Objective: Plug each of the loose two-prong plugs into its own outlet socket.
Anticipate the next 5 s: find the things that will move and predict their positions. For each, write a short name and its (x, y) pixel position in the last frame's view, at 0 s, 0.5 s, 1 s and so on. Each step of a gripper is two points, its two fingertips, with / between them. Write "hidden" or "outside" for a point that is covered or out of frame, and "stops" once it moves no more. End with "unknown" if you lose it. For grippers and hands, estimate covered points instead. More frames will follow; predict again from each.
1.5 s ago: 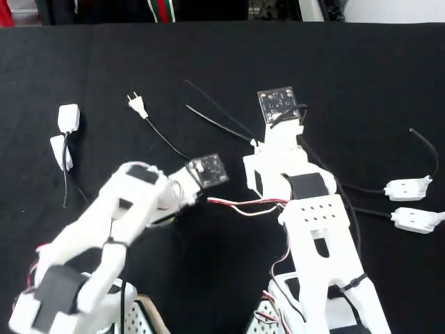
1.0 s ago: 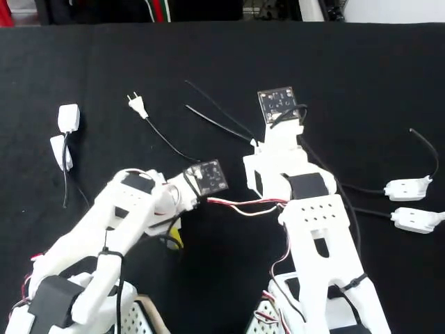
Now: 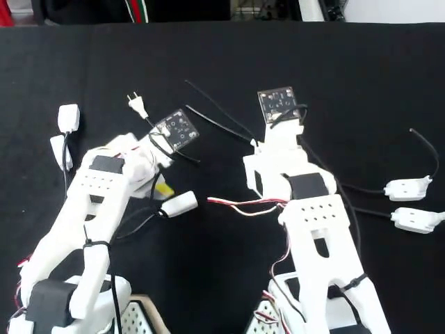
white outlet socket with black cord: (179, 205) hidden hidden hidden (179, 190) (176, 186) (174, 181) stops
white two-prong plug with black cord: (263, 149) (263, 149) (263, 149) (263, 149) (263, 149) (239, 150) (215, 151) (202, 145) (207, 145) (206, 162) (199, 171)
left gripper: (144, 170)/(173, 193) (154, 190)/(178, 213) (165, 211)/(182, 233) (168, 207)/(182, 227) (165, 186)/(179, 203) (154, 187)/(175, 199) (142, 187)/(171, 195) (132, 180)/(155, 183) (148, 162)/(154, 162) (182, 156)/(187, 157) (185, 164)/(192, 164)
right gripper: (263, 151)/(273, 149) (263, 151)/(273, 149) (263, 151)/(273, 149) (263, 151)/(273, 149) (263, 151)/(273, 149) (234, 150)/(246, 148) (206, 150)/(219, 147) (192, 145)/(205, 140) (196, 145)/(210, 139) (196, 162)/(210, 155) (189, 170)/(203, 164)

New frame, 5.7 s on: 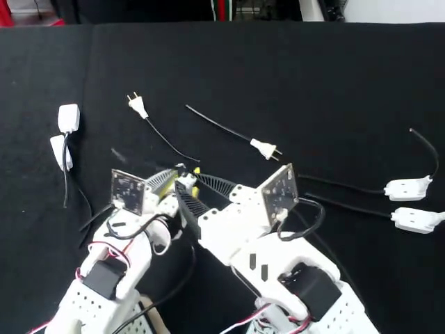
white outlet socket with black cord: (172, 179) (172, 179) (172, 179) (172, 179) (172, 179) (172, 179) (172, 179) (172, 181) (170, 184) (186, 183) (237, 178)
white two-prong plug with black cord: (186, 181) (189, 184) (193, 174) (193, 164) (193, 163) (192, 165) (190, 165) (190, 168) (187, 173) (203, 173) (256, 170)
left gripper: (178, 169)/(199, 168) (172, 162)/(190, 162) (146, 172)/(162, 174) (102, 193)/(119, 196) (83, 201)/(102, 204) stops
right gripper: (177, 182)/(193, 174) (178, 183)/(191, 175) (183, 174)/(195, 166) (187, 166)/(198, 159) (187, 167)/(198, 161) (186, 169)/(197, 163) (184, 169)/(194, 163) (184, 172)/(195, 166) (182, 176)/(192, 170) (198, 177)/(209, 170) (251, 173)/(262, 168)

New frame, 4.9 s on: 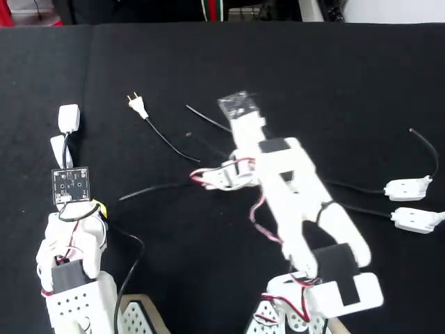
white outlet socket with black cord: (219, 179) (309, 174) (363, 187) (372, 195) stops
white two-prong plug with black cord: (238, 170) (329, 171) (384, 183) (393, 191) stops
white outlet socket with inserted plug: (407, 189) (423, 191) hidden hidden hidden hidden hidden hidden hidden hidden hidden
left gripper: (83, 201)/(102, 204) (83, 201)/(102, 204) (83, 201)/(102, 204) (83, 202)/(101, 204) (78, 204)/(96, 206) (73, 207)/(91, 209) stops
right gripper: (233, 173)/(243, 168) (324, 173)/(334, 170) (378, 182)/(389, 183) (382, 179)/(401, 181) (364, 138)/(385, 141) (257, 153)/(274, 141) (257, 158)/(273, 143) (259, 157)/(270, 145) (261, 156)/(268, 146) (263, 157)/(270, 148) (261, 148)/(268, 139)

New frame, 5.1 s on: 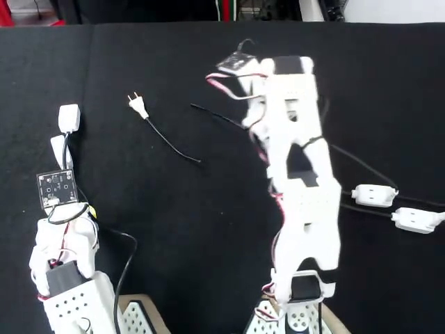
white two-prong plug with black cord: (264, 141) (217, 174) (203, 201) (196, 207) (197, 210) (196, 197) (193, 173) (189, 163) (189, 164) (191, 170) (194, 177)
left gripper: (73, 207)/(91, 209) (73, 207)/(91, 209) (73, 207)/(91, 209) (73, 207)/(91, 209) (73, 207)/(91, 209) (73, 207)/(91, 209) (83, 202)/(101, 203) (108, 188)/(125, 190) (146, 177)/(161, 180) (164, 171)/(178, 175) (157, 167)/(173, 169)
right gripper: (261, 146)/(268, 137) (214, 178)/(220, 169) (201, 205)/(207, 196) (194, 212)/(199, 202) (195, 214)/(201, 205) (194, 202)/(201, 192) (187, 177)/(197, 168) (179, 164)/(194, 156) (176, 162)/(195, 157) (177, 167)/(197, 163) (179, 172)/(192, 167)

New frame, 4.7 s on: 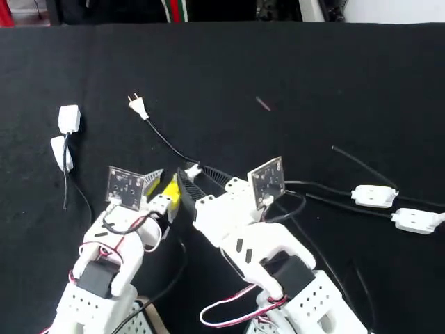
white two-prong plug with black cord: (193, 172) (194, 180) (195, 184) (199, 174) (205, 159) (209, 160) (232, 154) (232, 154) (232, 154) (232, 154) (236, 152)
left gripper: (163, 169)/(178, 173) (153, 166)/(170, 167) (139, 164)/(156, 164) (105, 171)/(122, 171) (67, 178)/(85, 175) (63, 172)/(81, 168) (40, 139)/(57, 136) (61, 98)/(79, 94) (67, 99)/(85, 96) (76, 110)/(92, 110) (94, 121)/(110, 123)
right gripper: (178, 168)/(197, 164) (179, 175)/(191, 170) (181, 179)/(193, 173) (185, 172)/(199, 165) (193, 159)/(208, 153) (197, 160)/(213, 154) (225, 156)/(238, 150) (225, 156)/(238, 150) (225, 156)/(238, 150) (225, 156)/(238, 150) (228, 154)/(241, 148)

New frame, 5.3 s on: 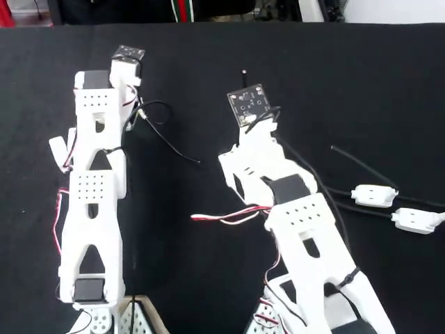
white two-prong plug with black cord: (241, 149) (241, 149) (248, 147) (248, 147) (248, 147) (248, 147) (248, 147) (248, 147) (248, 147) (256, 145) (260, 144)
white outlet socket with black cord: (76, 142) (76, 142) hidden (78, 143) (76, 139) (76, 134) (77, 128) (79, 128) (93, 129) (125, 141) hidden
white outlet socket with black cord: (61, 154) (61, 154) (61, 154) (61, 154) hidden hidden hidden hidden hidden (59, 134) (59, 134)
left gripper: (114, 122)/(130, 125) (127, 127)/(143, 130) (104, 139)/(120, 140) (67, 132)/(90, 129) (65, 138)/(102, 134) (63, 137)/(106, 130) (61, 126)/(101, 118) (69, 126)/(101, 121) (86, 125)/(108, 125) (121, 144)/(141, 147) (138, 183)/(157, 188)
right gripper: (233, 150)/(246, 145) (233, 150)/(246, 145) (241, 148)/(254, 143) (241, 148)/(254, 143) (241, 148)/(254, 143) (241, 148)/(254, 143) (241, 148)/(254, 143) (241, 148)/(254, 143) (241, 148)/(254, 143) (248, 145)/(262, 141) (252, 145)/(265, 141)

